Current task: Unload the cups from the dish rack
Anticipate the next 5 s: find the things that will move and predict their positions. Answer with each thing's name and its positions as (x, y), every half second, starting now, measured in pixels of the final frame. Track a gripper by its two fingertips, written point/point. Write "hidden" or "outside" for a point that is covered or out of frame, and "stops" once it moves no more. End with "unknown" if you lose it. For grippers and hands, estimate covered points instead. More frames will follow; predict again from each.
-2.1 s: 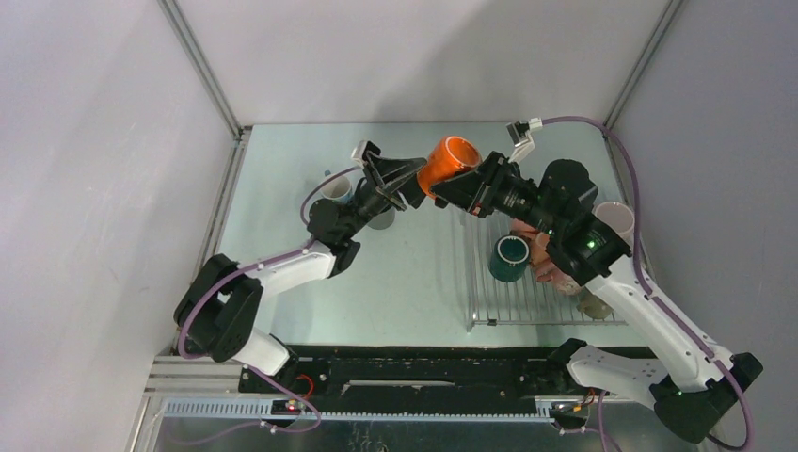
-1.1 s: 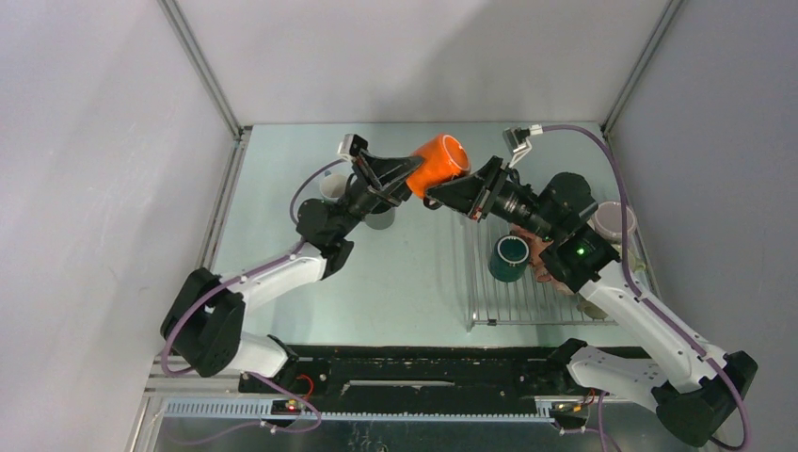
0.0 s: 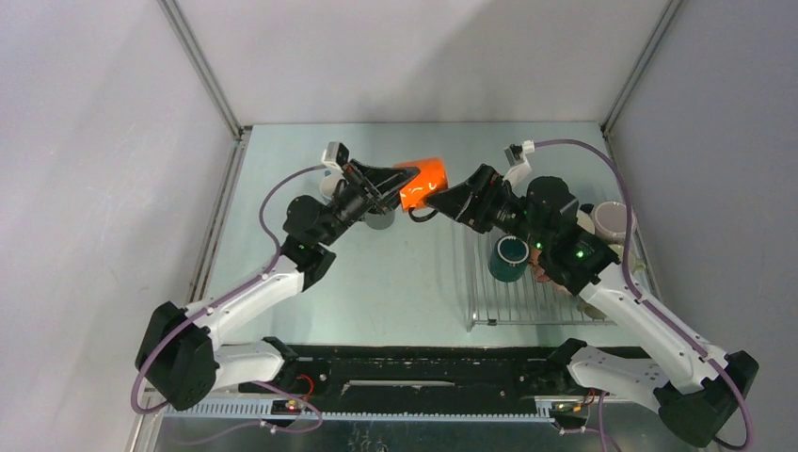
orange mug: (421, 184) (392, 206) (348, 228) (310, 234) (288, 220) (280, 210) (294, 203) stops
robot's left gripper: (419, 170)/(418, 168) (390, 192)/(389, 191) (342, 214)/(342, 213) (312, 234)/(313, 233) (294, 203)/(295, 202) (293, 195)/(294, 195) (309, 195)/(310, 194) (310, 197)/(315, 194) (298, 183)/(320, 175) (294, 150)/(329, 139) (346, 196)/(382, 197)
robot's right gripper: (427, 199)/(444, 207) (425, 211)/(449, 216) (437, 223)/(465, 226) (439, 230)/(469, 232) (439, 234)/(469, 234) (439, 238)/(469, 237) (441, 243)/(472, 242) (442, 245)/(473, 244) (443, 248)/(475, 247) (473, 246)/(509, 253) (492, 250)/(530, 261)

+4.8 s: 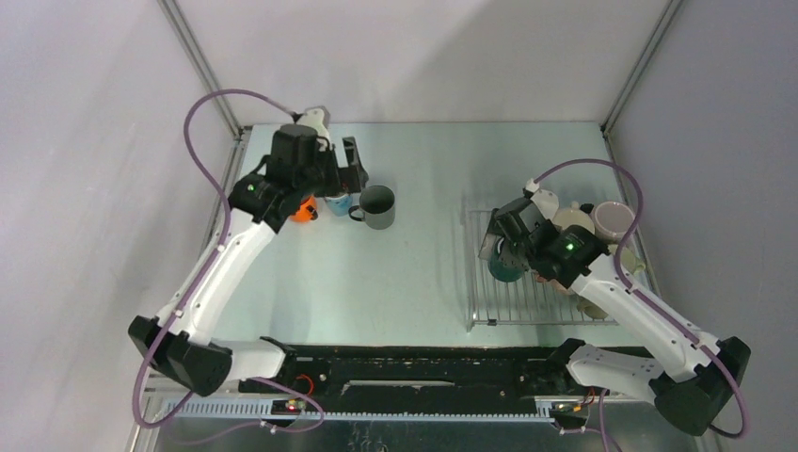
dark green mug: (509, 258) (506, 258) (505, 258) (504, 255) (502, 257) (500, 255) (498, 246) (480, 231) (459, 213) (443, 199) (436, 199)
robot's left gripper: (329, 179)/(365, 176) (355, 213)/(390, 217) (361, 221)/(394, 227) (368, 223)/(399, 230) (376, 225)/(406, 233) (385, 222)/(412, 228) (402, 223)/(425, 225) (427, 217)/(439, 212) (430, 215)/(435, 205) (433, 201)/(431, 196) (433, 198)/(433, 197)
robot's right gripper: (487, 249)/(524, 259) (496, 250)/(533, 262) (493, 247)/(528, 259) (493, 244)/(526, 255) (490, 243)/(523, 253) (492, 248)/(526, 259) (490, 236)/(525, 247) (471, 223)/(503, 231) (456, 205)/(481, 215) (441, 188)/(457, 199) (436, 187)/(446, 201)

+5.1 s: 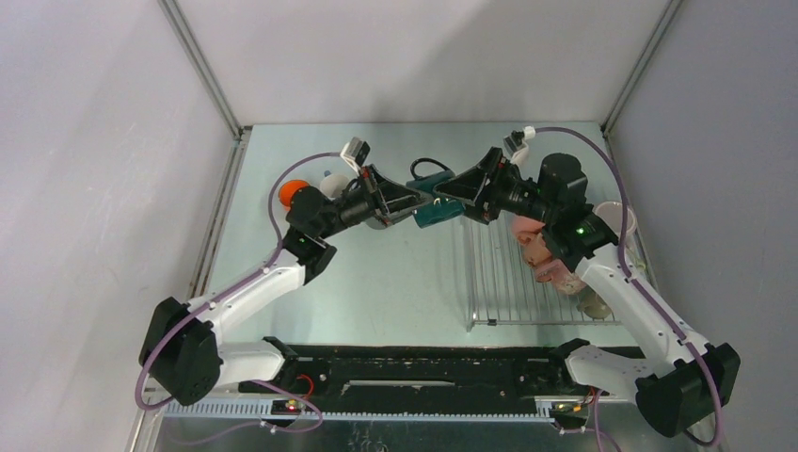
dark green mug: (436, 199) (438, 201) (425, 201) (413, 201) (401, 203) (392, 211) (382, 224) (343, 238) (304, 246) (286, 244) (269, 242)
robot's left gripper: (434, 198)/(433, 197) (435, 199)/(435, 199) (427, 195)/(427, 195) (414, 192)/(414, 191) (405, 195)/(405, 194) (398, 205)/(398, 204) (392, 214)/(393, 213) (354, 235)/(355, 234) (313, 245)/(314, 245) (297, 236)/(297, 236) (285, 237)/(285, 236)
robot's right gripper: (436, 188)/(445, 203) (438, 191)/(446, 206) (441, 197)/(453, 210) (444, 201)/(457, 212) (444, 204)/(459, 215) (446, 209)/(463, 219) (443, 214)/(461, 223) (444, 223)/(467, 231) (447, 232)/(473, 238) (448, 238)/(476, 241) (448, 243)/(476, 245)

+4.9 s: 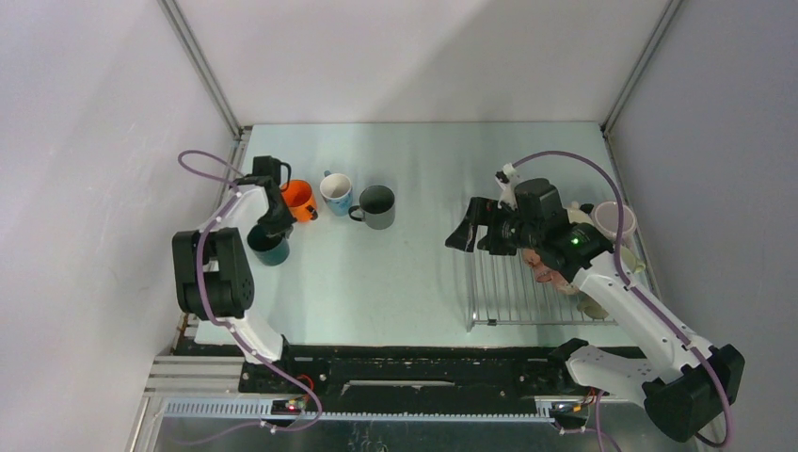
plain pink cup: hidden hidden hidden hidden hidden (530, 224) (530, 224) (530, 224) (524, 224) (515, 225) (511, 225)
robot's left gripper: (285, 237)/(285, 237) (284, 236)/(286, 235) (275, 233)/(293, 225) (265, 224)/(297, 210) (285, 206)/(320, 197) (347, 208)/(383, 211) (360, 213)/(395, 219) (367, 215)/(400, 221) (369, 217)/(402, 224) stops
robot's right gripper: (448, 242)/(476, 244) (446, 246)/(475, 248) (447, 247)/(476, 249) (452, 250)/(482, 252) (470, 244)/(502, 250) (504, 211)/(539, 225) (524, 201)/(560, 214) (521, 201)/(554, 210) (518, 204)/(547, 211) (500, 211)/(531, 216) (498, 212)/(529, 216)

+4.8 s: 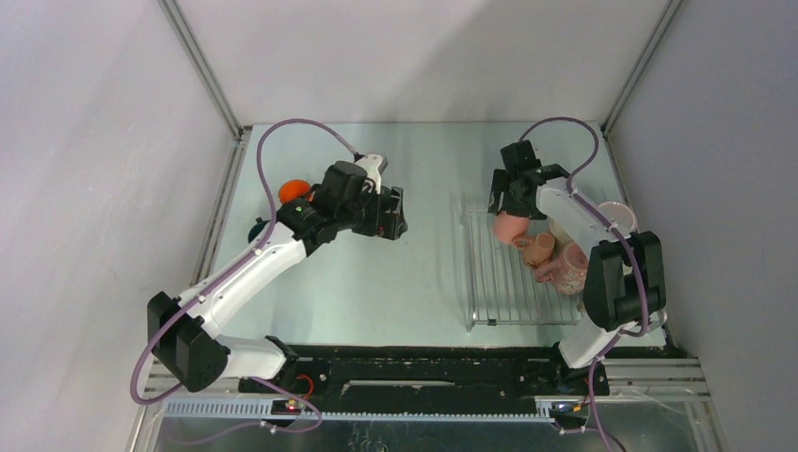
plain pink cup: (511, 225) (510, 225) (504, 225) (500, 216) (482, 204) (458, 195) (449, 196) (447, 188) (445, 189) (432, 203) (375, 218)
robot's left gripper: (373, 220)/(406, 227) (378, 225)/(411, 231) (391, 225)/(422, 228) (409, 218)/(437, 218) (429, 219)/(449, 213) (435, 209)/(448, 200) (440, 196)/(445, 190) (444, 183)/(444, 183) (445, 185)/(445, 185) (435, 200)/(435, 200) (381, 212)/(381, 212)
robot's right gripper: (498, 212)/(529, 216) (498, 212)/(527, 216) (492, 211)/(522, 215) (490, 202)/(520, 207) (468, 189)/(494, 198) (447, 179)/(466, 192) (439, 178)/(453, 193) (438, 168)/(446, 186) (440, 170)/(448, 188) (447, 179)/(459, 196) (451, 185)/(468, 198)

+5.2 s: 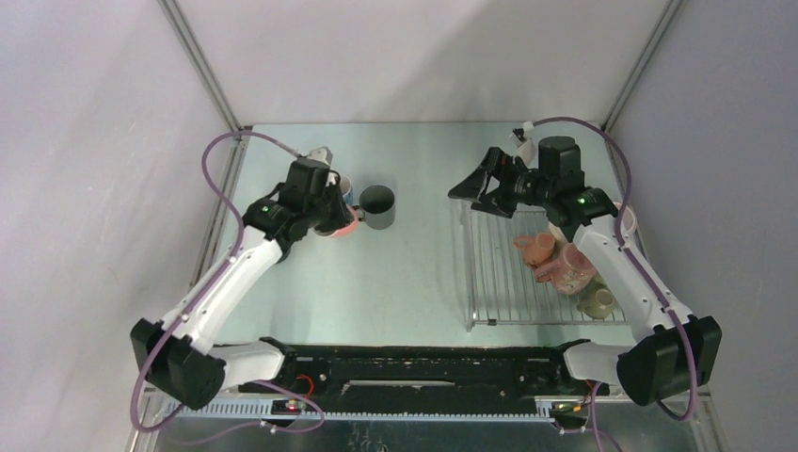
plain pink cup: (337, 220) (312, 232) stops
robot's left gripper: (351, 217)/(351, 217) (329, 233)/(329, 233) (330, 231)/(330, 231) (326, 234)/(326, 234) (319, 234)/(327, 234) (309, 230)/(332, 230) (307, 213)/(343, 215) (334, 200)/(370, 206) (345, 200)/(381, 206) stops
robot's right gripper: (450, 193)/(470, 204) (449, 206)/(473, 213) (448, 212)/(474, 218) (451, 215)/(478, 221) (456, 218)/(485, 223) (458, 220)/(489, 226) (483, 221)/(519, 229) (512, 226)/(550, 237) (521, 234)/(555, 244) (522, 238)/(551, 246) (518, 235)/(543, 243)

